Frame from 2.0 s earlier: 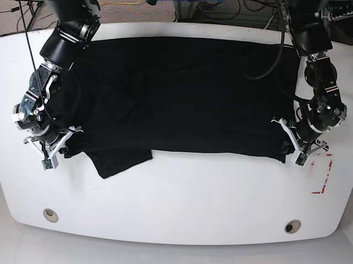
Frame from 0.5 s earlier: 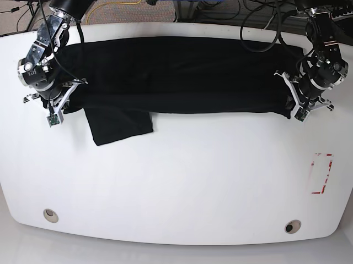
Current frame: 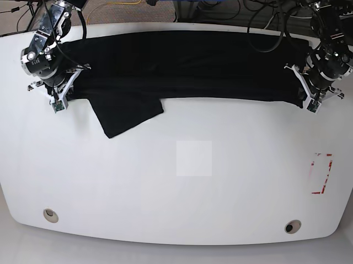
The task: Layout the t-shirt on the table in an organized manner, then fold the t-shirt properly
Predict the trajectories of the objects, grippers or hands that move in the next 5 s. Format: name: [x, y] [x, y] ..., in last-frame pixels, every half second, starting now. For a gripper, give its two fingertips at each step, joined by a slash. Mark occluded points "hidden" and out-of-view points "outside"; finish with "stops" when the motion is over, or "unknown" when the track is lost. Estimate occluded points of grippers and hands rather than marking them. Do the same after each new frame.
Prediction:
black t-shirt: [176, 70] [176, 66] [175, 63] [175, 63] [175, 64] [171, 72] [166, 91] stops
robot's left gripper: [301, 99]/[300, 99] [298, 82]/[297, 81] [302, 76]/[288, 68] [301, 88]/[285, 79] [292, 78]/[281, 74] [290, 86]/[281, 83] [276, 106]/[268, 102] [285, 122]/[274, 117] [289, 131]/[275, 124] [294, 129]/[280, 122] [298, 128]/[284, 122]
robot's right gripper: [69, 92]/[68, 92] [76, 76]/[74, 76] [87, 69]/[63, 75] [91, 79]/[71, 83] [94, 73]/[88, 73] [89, 83]/[83, 84] [77, 103]/[71, 103] [77, 114]/[56, 115] [98, 136]/[78, 138] [109, 140]/[90, 141] [114, 139]/[104, 140]

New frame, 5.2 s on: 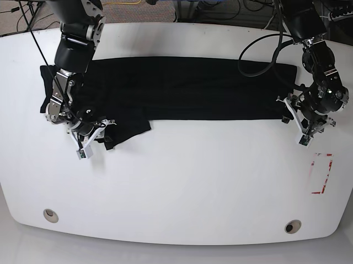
robot's left gripper: [298, 128]/[284, 122] [298, 128]/[284, 122] [298, 128]/[284, 122] [297, 123]/[283, 117] [297, 121]/[283, 115] [302, 122]/[287, 116] [310, 115]/[297, 113] [304, 107]/[288, 105] [292, 103]/[276, 101] [277, 98]/[275, 98] [267, 107]/[265, 106]
robot's right gripper: [112, 139]/[106, 140] [110, 138]/[109, 138] [118, 124]/[118, 124] [135, 93]/[134, 94] [147, 78]/[131, 90] [111, 88]/[102, 93] [96, 91]/[88, 95] [104, 90]/[97, 92] stops

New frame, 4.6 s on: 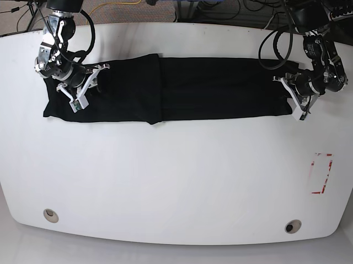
black t-shirt: [170, 89] [159, 95] [141, 95] [137, 96] [136, 96] [137, 97] [137, 97] [140, 98] [144, 97] [147, 97] [148, 97]
robot's left gripper: [277, 96]/[276, 96] [258, 108]/[256, 107] [196, 118]/[194, 116] [177, 120]/[175, 118] [166, 116]/[165, 114] [158, 129]/[151, 120] [187, 146]/[180, 138] [204, 117]/[204, 116] [214, 107]/[213, 107] [220, 107]/[220, 107] [220, 107]/[220, 107]
robot's right gripper: [105, 90]/[99, 93] [106, 90]/[99, 93] [106, 90]/[99, 93] [106, 92]/[99, 94] [106, 92]/[100, 94] [109, 92]/[102, 95] [109, 92]/[103, 95] [112, 93]/[105, 96] [99, 114]/[86, 119] [65, 113]/[39, 108] [66, 104]/[48, 96]

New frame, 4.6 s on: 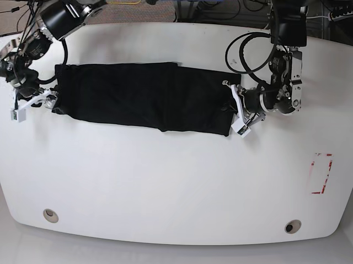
black t-shirt: [147, 97] [148, 97] [148, 97] [149, 98] [151, 99] [152, 104] [155, 108] [155, 110] [155, 111] [158, 110] [167, 109]
robot's left gripper: [220, 107]/[220, 107] [220, 107]/[220, 106] [220, 106]/[220, 106] [220, 106]/[220, 106] [217, 104]/[216, 104] [199, 110]/[198, 110] [178, 114]/[178, 114] [176, 113]/[176, 113] [176, 113]/[176, 113] [176, 114]/[175, 114] [196, 124]/[185, 115]
robot's right gripper: [63, 113]/[41, 107] [67, 102]/[49, 94] [78, 99]/[60, 92] [88, 97]/[75, 93] [82, 102]/[81, 102] [106, 115]/[103, 115] [139, 119]/[137, 120] [157, 123]/[155, 124] [168, 120]/[163, 123] [182, 114]/[159, 130] [164, 118]/[141, 132]

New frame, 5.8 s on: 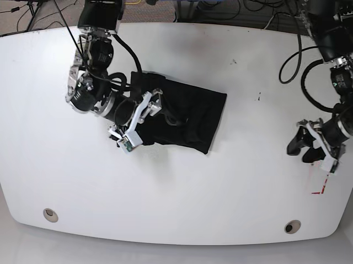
black t-shirt: [174, 112] [174, 112] [174, 112] [176, 113] [181, 116] [186, 120] [197, 127] [200, 129] [201, 126] stops
robot's left gripper: [298, 161]/[285, 154] [321, 141]/[309, 136] [321, 129]/[308, 124] [321, 127]/[308, 122] [321, 127]/[308, 122] [314, 126]/[302, 120] [306, 123]/[293, 118] [306, 123]/[294, 117] [292, 122]/[280, 115] [258, 141]/[246, 131] [217, 143]/[205, 131]
robot's right gripper: [175, 125]/[152, 141] [202, 134]/[181, 152] [198, 137]/[182, 150] [191, 147]/[190, 148] [201, 154]/[200, 156] [211, 161]/[210, 163] [223, 170]/[222, 172] [231, 168]/[226, 173] [257, 163]/[233, 184] [200, 156]/[179, 170] [183, 148]/[178, 151]

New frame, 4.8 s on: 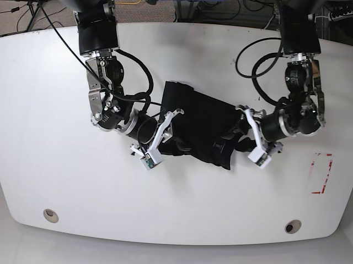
black t-shirt: [201, 125] [198, 124] [193, 122] [186, 119] [184, 120] [186, 117] [193, 111] [199, 105] [201, 102] stops
robot's left gripper: [237, 149]/[225, 138] [212, 132]/[200, 122] [226, 124]/[215, 115] [213, 134]/[204, 123] [201, 153]/[191, 141] [218, 165]/[206, 153] [250, 136]/[238, 124] [269, 122]/[257, 111] [256, 132]/[242, 120] [189, 135]/[175, 122] [178, 107]/[165, 96]
robot's right gripper: [191, 150]/[184, 155] [178, 141]/[174, 144] [175, 135]/[170, 138] [167, 113]/[162, 116] [168, 105]/[163, 109] [164, 134]/[159, 138] [166, 125]/[161, 128] [182, 111]/[177, 114] [165, 135]/[159, 139] [133, 146]/[127, 149] [127, 142]/[121, 145]

